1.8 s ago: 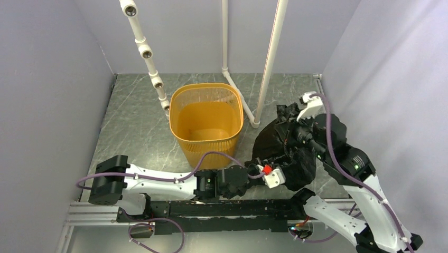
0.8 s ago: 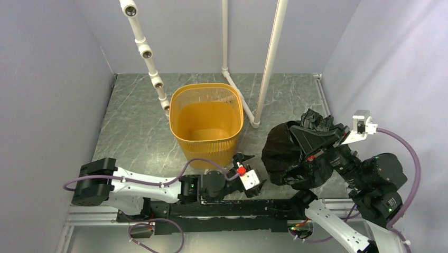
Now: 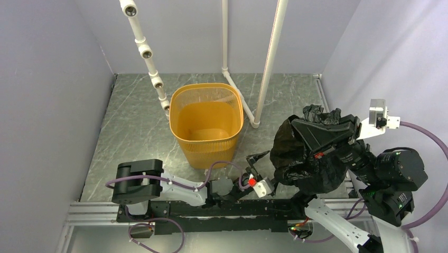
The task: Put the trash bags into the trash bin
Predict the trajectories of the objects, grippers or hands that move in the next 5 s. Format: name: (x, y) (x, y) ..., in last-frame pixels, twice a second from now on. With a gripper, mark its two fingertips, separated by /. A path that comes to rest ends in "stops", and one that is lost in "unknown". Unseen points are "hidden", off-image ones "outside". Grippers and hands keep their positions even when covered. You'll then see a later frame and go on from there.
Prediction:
black trash bag: (310, 152) (303, 145) (295, 139) (284, 126) (250, 106) (221, 93) (223, 95) (219, 97) (213, 98) (209, 101) (205, 109)
robot's left gripper: (270, 152)/(283, 173) (276, 152)/(283, 164) (280, 153)/(280, 153) (273, 119)/(273, 119) (253, 98)/(253, 98) (221, 92)/(221, 92) (206, 96)/(206, 96) (190, 101)/(190, 101) (182, 108)/(193, 111) (164, 109)/(184, 115) (169, 113)/(188, 125)
robot's right gripper: (292, 118)/(292, 118) (287, 119)/(287, 119) (284, 117)/(284, 117) (266, 123)/(266, 122) (258, 101)/(258, 101) (236, 86)/(236, 85) (231, 70)/(231, 70) (212, 64)/(213, 63) (205, 70)/(205, 70) (183, 74)/(184, 74) (177, 101)/(177, 99)

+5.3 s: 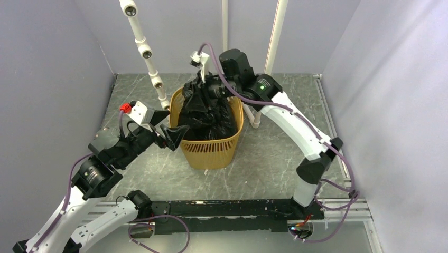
robot's left gripper: (171, 111)/(189, 125) (168, 110)/(187, 121) (181, 106)/(199, 111) (187, 104)/(203, 108) (190, 100)/(200, 101) (196, 104)/(196, 104) (203, 111)/(203, 111) (191, 115)/(194, 116) (190, 110)/(205, 114) (203, 107)/(206, 108) (176, 105)/(176, 105)
robot's right gripper: (185, 108)/(188, 103) (192, 113)/(196, 105) (202, 128)/(208, 118) (207, 122)/(211, 117) (205, 121)/(214, 109) (217, 99)/(229, 93) (208, 99)/(217, 97) (202, 107)/(202, 106) (215, 122)/(215, 122) (218, 120)/(218, 120) (242, 110)/(242, 110)

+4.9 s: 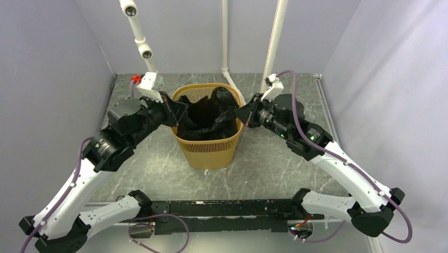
robot's left gripper: (187, 104)/(187, 104) (169, 116)/(169, 116) (180, 117)/(180, 117) (180, 118)/(180, 118) (180, 119)/(180, 119) (163, 119)/(177, 121) (168, 107)/(189, 107) (182, 111)/(186, 111) (164, 115)/(164, 115) (151, 120)/(151, 120) (147, 128)/(163, 129)
robot's right gripper: (235, 111)/(235, 111) (238, 127)/(242, 126) (232, 106)/(246, 99) (225, 112)/(242, 104) (235, 102)/(252, 95) (228, 107)/(228, 107) (222, 112)/(222, 112) (221, 107)/(221, 107) (241, 106)/(241, 105) (251, 115)/(252, 115) (244, 118)/(250, 116)

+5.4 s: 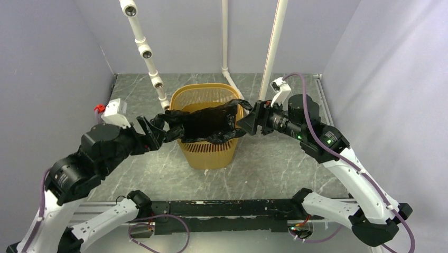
robot's left gripper: (145, 134)/(166, 131) (159, 132)/(174, 127) (172, 127)/(184, 122) (181, 123)/(181, 123) (160, 134)/(160, 134) (161, 141)/(163, 140) (144, 140)/(165, 137) (128, 117)/(152, 123) (163, 97)/(185, 109) (167, 110)/(185, 124) (172, 118)/(175, 121)
robot's right gripper: (238, 122)/(251, 119) (241, 123)/(254, 124) (238, 120)/(245, 121) (240, 121)/(242, 121) (249, 121)/(249, 121) (250, 130)/(250, 130) (249, 127)/(264, 121) (243, 109)/(260, 100) (232, 106)/(249, 93) (226, 111)/(237, 97) (231, 106)/(232, 104)

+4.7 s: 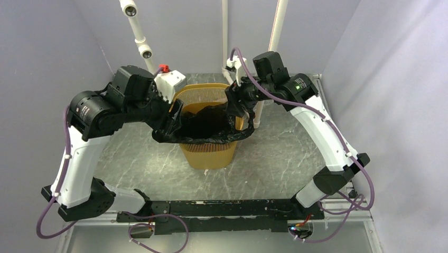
black trash bag: (205, 124) (204, 120) (204, 116) (204, 111) (204, 110) (203, 109) (203, 109) (204, 110) (204, 113) (207, 118) (209, 122)
orange trash bin: (206, 125) (206, 125) (206, 125) (206, 125) (206, 125) (206, 125) (206, 125) (205, 126) (203, 128) (205, 132) (206, 135)
robot's left gripper: (168, 116)/(181, 125) (170, 115)/(171, 116) (163, 101)/(165, 102) (159, 90)/(163, 91) (157, 88)/(162, 90) (160, 91)/(165, 93) (157, 89)/(161, 91) (160, 105)/(164, 106) (159, 109)/(166, 111) (161, 113)/(169, 115) (171, 115)/(176, 117)
robot's right gripper: (226, 111)/(235, 101) (234, 103)/(234, 103) (236, 95)/(236, 95) (235, 86)/(236, 85) (236, 81)/(240, 80) (235, 81)/(239, 79) (237, 79)/(240, 78) (238, 86)/(244, 84) (234, 89)/(248, 84) (232, 92)/(246, 86) (242, 123)/(253, 119)

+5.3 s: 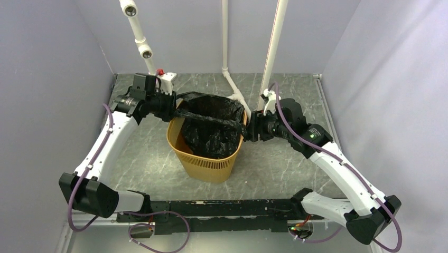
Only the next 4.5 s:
robot's left gripper: (175, 113)/(179, 115) (174, 114)/(180, 116) (167, 112)/(179, 115) (162, 102)/(179, 106) (165, 92)/(181, 97) (171, 93)/(179, 95) (173, 96)/(175, 97) (177, 108)/(179, 109) (178, 111)/(180, 112) (163, 106)/(177, 109)
robot's right gripper: (243, 133)/(253, 130) (243, 135)/(253, 132) (242, 138)/(255, 135) (241, 139)/(254, 136) (243, 130)/(258, 128) (244, 117)/(257, 117) (247, 115)/(255, 116) (244, 121)/(245, 121) (245, 130)/(246, 130) (246, 132)/(251, 132)

